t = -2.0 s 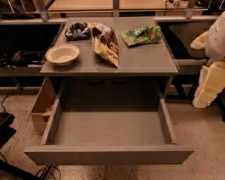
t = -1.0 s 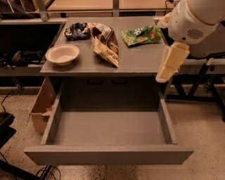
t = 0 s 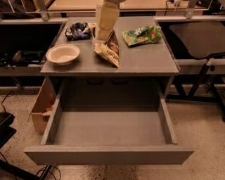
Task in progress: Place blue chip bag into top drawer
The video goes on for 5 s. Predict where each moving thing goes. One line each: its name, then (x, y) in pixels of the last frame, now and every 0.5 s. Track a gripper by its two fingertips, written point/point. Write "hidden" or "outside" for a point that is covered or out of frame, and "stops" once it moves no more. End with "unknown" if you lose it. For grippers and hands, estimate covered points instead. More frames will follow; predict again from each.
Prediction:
robot gripper: (100, 42)/(104, 0) (100, 41)/(103, 0) (99, 38)/(102, 0) (90, 39)/(94, 6) (81, 41)/(86, 12) (76, 41)/(81, 15) (77, 37)/(84, 15) (70, 36)/(79, 18) (66, 38)/(75, 21) (66, 40)/(73, 24) (68, 37)/(74, 26)

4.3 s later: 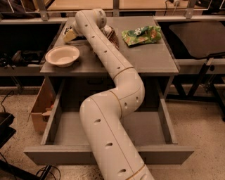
blue chip bag: (77, 32) (76, 31) (75, 30) (75, 29) (76, 28) (78, 26) (84, 20) (93, 11) hidden hidden (117, 0)
robot gripper: (65, 41)/(73, 24) (68, 38)/(73, 25) (70, 35)/(74, 27) (72, 33)/(75, 28) (73, 31)/(76, 27) (77, 28)/(79, 24) (83, 23)/(85, 18) (92, 13)/(93, 9) outside outside outside

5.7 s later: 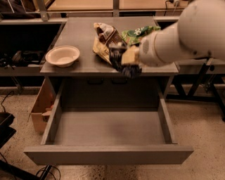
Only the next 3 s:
blue chip bag: (125, 60) (122, 100) (121, 113) (120, 116) (120, 116) (125, 116) (130, 116)
robot gripper: (122, 61)/(120, 54) (121, 103)/(120, 97) (119, 115)/(118, 109) (117, 117)/(117, 111) (117, 117)/(117, 111) (113, 115)/(121, 108) (108, 114)/(125, 104)

